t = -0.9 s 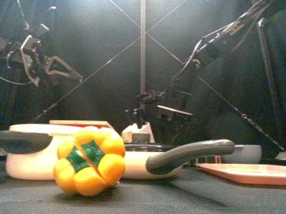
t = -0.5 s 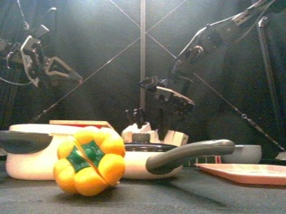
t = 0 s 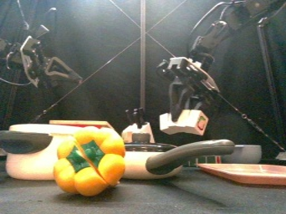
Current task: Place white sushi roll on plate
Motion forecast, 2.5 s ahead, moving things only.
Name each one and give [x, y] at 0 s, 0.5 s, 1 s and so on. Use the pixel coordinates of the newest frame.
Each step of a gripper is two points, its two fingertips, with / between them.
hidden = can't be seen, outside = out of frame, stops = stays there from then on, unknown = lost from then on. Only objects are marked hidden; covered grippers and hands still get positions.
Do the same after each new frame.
white sushi roll: [184, 122] [216, 121] [244, 128] [256, 136] [257, 146] [257, 156]
right gripper: [174, 122]/[191, 118] [204, 120]/[222, 116] [227, 129]/[251, 125] [235, 137]/[267, 134] [233, 145]/[272, 142] [231, 153]/[278, 151]

